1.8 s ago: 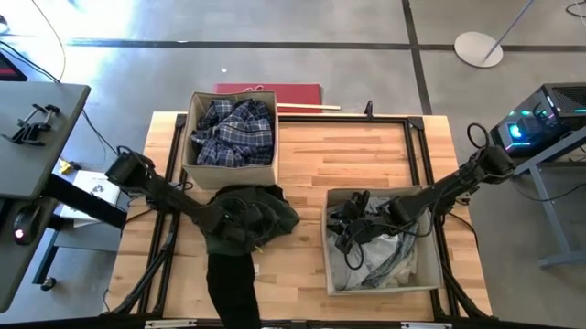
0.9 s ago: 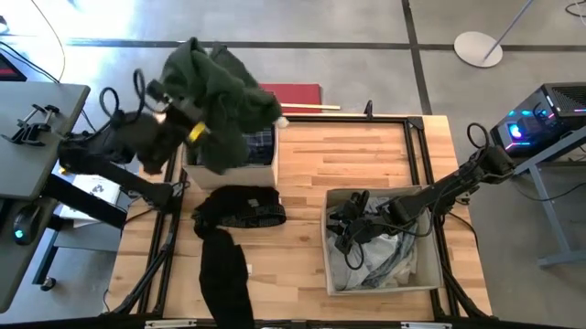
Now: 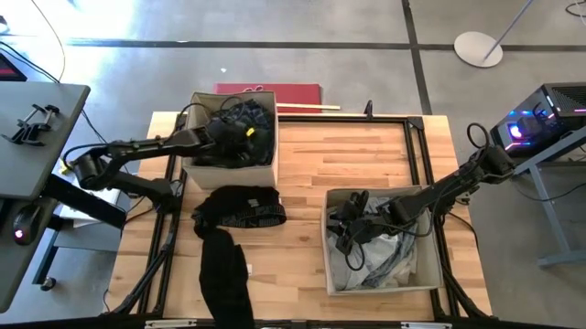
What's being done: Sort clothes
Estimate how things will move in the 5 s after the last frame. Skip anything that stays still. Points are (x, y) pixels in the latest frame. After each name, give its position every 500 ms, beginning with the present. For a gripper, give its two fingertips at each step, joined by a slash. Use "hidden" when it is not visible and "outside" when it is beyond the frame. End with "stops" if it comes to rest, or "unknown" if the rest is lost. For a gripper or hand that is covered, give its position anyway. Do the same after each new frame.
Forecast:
black underwear with printed waistband: (241, 207) (241, 207) (241, 207) (238, 211) (238, 211) (238, 211) (242, 213) (246, 216) (247, 197) (246, 164) (245, 132)
robot's left gripper: (240, 153)/(241, 154) (236, 128)/(245, 135) (236, 135)/(243, 139) (240, 126)/(246, 131) (233, 147)/(239, 156) (226, 216)/(230, 221) (207, 205)/(219, 208) (215, 212)/(216, 212) (233, 170)/(234, 171) (209, 99)/(210, 99) (240, 143)/(241, 143)

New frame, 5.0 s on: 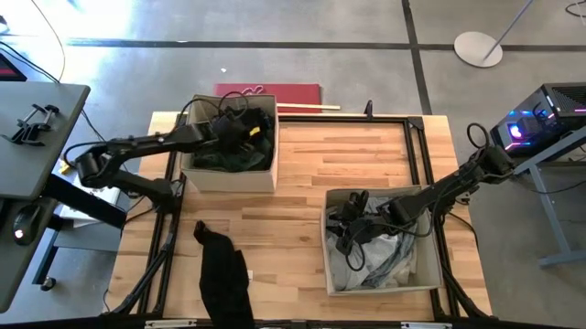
long black garment: (225, 278) (225, 278) (225, 278) (225, 278) (225, 278) (225, 278) (225, 278) (225, 278) (223, 274) (229, 204) (226, 130)
robot's left gripper: (240, 143)/(241, 143) (237, 124)/(244, 128) (248, 123)/(255, 128) (251, 133)/(255, 136) (246, 128)/(249, 133) (247, 216)/(247, 221) (244, 269)/(245, 273) (209, 260)/(219, 267) (210, 253)/(216, 255) (234, 211)/(234, 211) (192, 92)/(192, 92)

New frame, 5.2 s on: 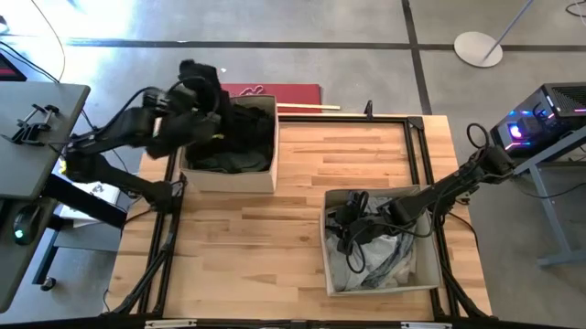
long black garment: (220, 110) (223, 122) (225, 132) (223, 133) (223, 133) (223, 133) (223, 133) (223, 133) (223, 133) (223, 133) (229, 132)
beige bin of light clothes: (381, 240) (381, 240) (381, 240) (379, 240) (377, 240) (377, 240) (369, 206) (351, 163) (339, 143) stops
robot's left gripper: (194, 92)/(194, 92) (223, 124)/(223, 124) (231, 130)/(231, 130) (222, 123)/(232, 130) (223, 127)/(232, 138) (228, 127)/(237, 140) (223, 120)/(232, 132) (217, 115)/(227, 127) (218, 113)/(229, 125) (227, 114)/(238, 125) (257, 111)/(265, 122)
robot's right gripper: (325, 226)/(327, 217) (325, 227)/(328, 217) (326, 228)/(328, 218) (324, 227)/(325, 217) (368, 314)/(360, 301) (373, 305)/(373, 286) (357, 256)/(356, 255) (338, 200)/(338, 200) (326, 157)/(326, 157) (329, 159)/(327, 149) (353, 154)/(353, 142)

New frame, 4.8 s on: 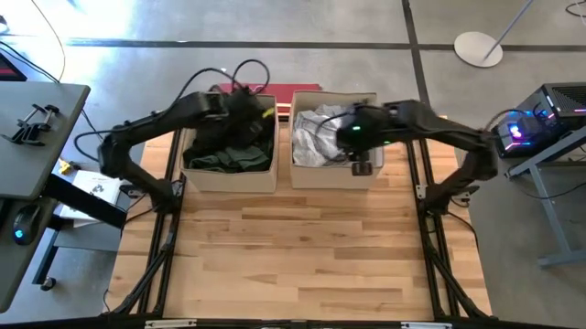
dark green garment: (233, 147) (253, 148) (258, 149) (259, 149) (259, 149) (259, 149) (259, 149) (259, 149) (259, 148) (256, 150) (254, 153)
black underwear with printed waistband: (249, 129) (273, 126) stops
long black garment: (223, 133) (240, 131) (246, 127) (246, 126) (246, 126) (246, 126) (246, 126) (246, 126) (246, 126) (243, 126) (241, 127)
beige bin of dark clothes: (231, 143) (250, 142) (256, 140) (256, 140) (256, 140) (256, 140) (256, 140) (256, 140) (256, 139) (253, 141) (250, 143)
beige bin of light clothes: (336, 140) (337, 140) (350, 143) stops
robot's left gripper: (236, 105)/(246, 115) (285, 112)/(292, 122) (286, 103)/(292, 115) (253, 160)/(254, 178) (245, 186)/(242, 202) (238, 186)/(233, 200) (247, 211)/(247, 212) (249, 221)/(249, 221) (248, 204)/(248, 204) (242, 197)/(242, 197) (232, 197)/(232, 197)
robot's right gripper: (341, 153)/(341, 142) (361, 161)/(362, 150) (364, 172)/(365, 161) (378, 223)/(374, 212) (380, 220)/(377, 210) (371, 214)/(367, 205) (367, 214)/(367, 214) stops

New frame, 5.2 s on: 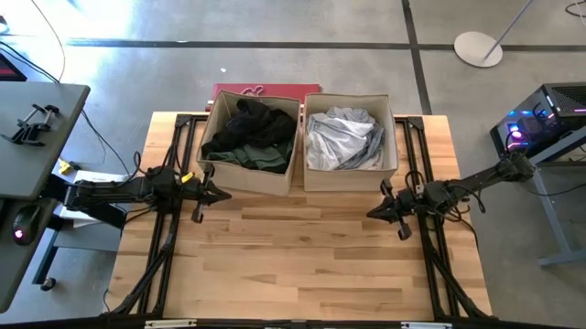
robot's right gripper: (366, 215)/(366, 215) (374, 213)/(374, 213) (368, 200)/(368, 200) (365, 197)/(365, 197) (365, 197)/(365, 197) (371, 192)/(371, 192) stops

